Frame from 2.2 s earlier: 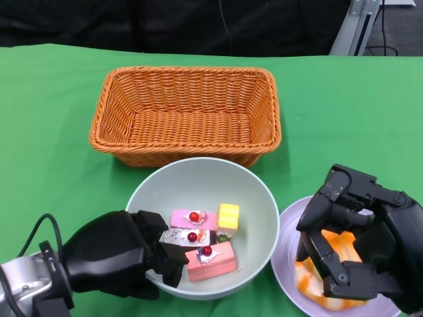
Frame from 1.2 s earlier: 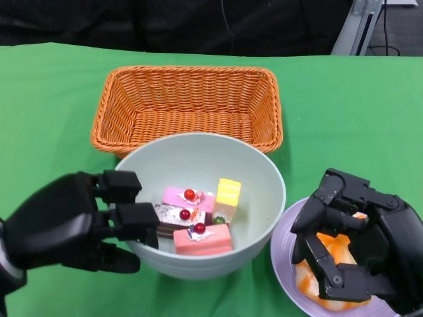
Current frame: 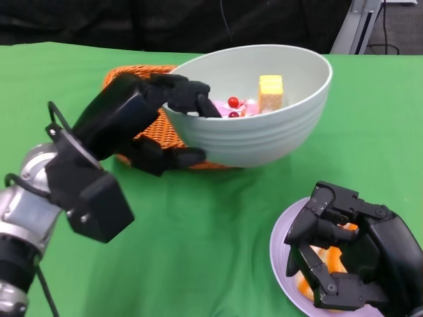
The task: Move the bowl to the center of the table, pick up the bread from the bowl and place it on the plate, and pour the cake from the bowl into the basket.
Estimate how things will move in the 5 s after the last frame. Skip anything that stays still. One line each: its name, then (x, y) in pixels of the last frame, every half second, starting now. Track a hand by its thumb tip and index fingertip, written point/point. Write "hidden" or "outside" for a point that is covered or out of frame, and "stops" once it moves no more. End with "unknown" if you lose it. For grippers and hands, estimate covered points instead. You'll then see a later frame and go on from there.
pale green bowl: (247, 106) (248, 78) (220, 71) (211, 65) (202, 59) (207, 55) (216, 52) (224, 49) (226, 50) (226, 51) (217, 65)
bright pink cake slice: (234, 110) (239, 90) hidden hidden hidden hidden hidden (185, 129) (185, 129) (185, 129) hidden
yellow cake slice: (270, 94) (272, 66) hidden hidden hidden hidden hidden (202, 122) (202, 122) (202, 122) hidden
chocolate cake slice: (230, 123) hidden hidden hidden hidden hidden hidden (159, 120) (159, 120) (159, 120) hidden
salmon pink cake slice: (254, 132) hidden hidden hidden hidden hidden hidden (141, 129) (141, 129) (141, 129) hidden
left robot hand: (204, 156)/(221, 120) (227, 127)/(231, 83) (220, 101)/(207, 63) (207, 75)/(189, 54) (193, 48)/(172, 45) (195, 36)/(174, 39) (202, 28)/(180, 33) (208, 20)/(187, 28) (209, 18)/(188, 27) (209, 21)/(186, 28) (196, 56)/(179, 55)
right robot hand: (297, 246)/(285, 242) (291, 251)/(280, 249) (288, 257)/(276, 255) (286, 261)/(274, 259) (283, 264)/(271, 263) (282, 266)/(269, 264) (281, 267)/(268, 266) stops

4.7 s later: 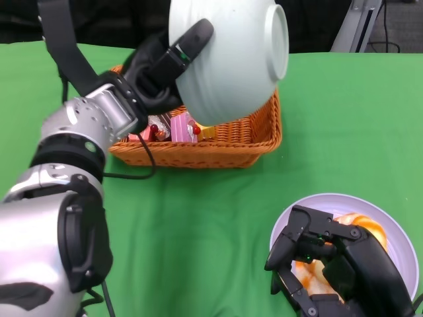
pale green bowl: (225, 51) (212, 74) (198, 97) (185, 131) (169, 207) (166, 229) (165, 230) (165, 215) stops
left robot hand: (210, 22)/(185, 28) (186, 79)/(175, 73) (163, 135)/(164, 117) (140, 195)/(151, 171) (116, 272)/(129, 257) (113, 293)/(125, 282) (118, 292)/(129, 283) (122, 291)/(151, 260) (122, 297)/(177, 231) (154, 245)/(190, 201) (177, 235)/(190, 225)
right robot hand: (278, 270)/(265, 269) (279, 267)/(266, 265) (280, 264)/(267, 262) (282, 261)/(269, 259) (283, 260)/(271, 258) (284, 260)/(272, 258) (284, 260)/(271, 258) (283, 260)/(271, 259) (283, 261)/(270, 259) (280, 264)/(267, 262) (271, 267)/(258, 266)

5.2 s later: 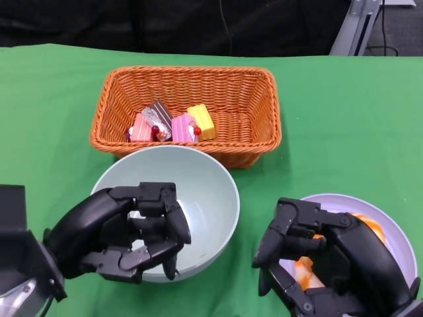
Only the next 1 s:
left robot hand: (181, 245)/(189, 242) (174, 265)/(181, 266) (173, 275)/(180, 278)
right robot hand: (266, 267)/(252, 266) (249, 277)/(235, 277) (247, 285)/(232, 286)

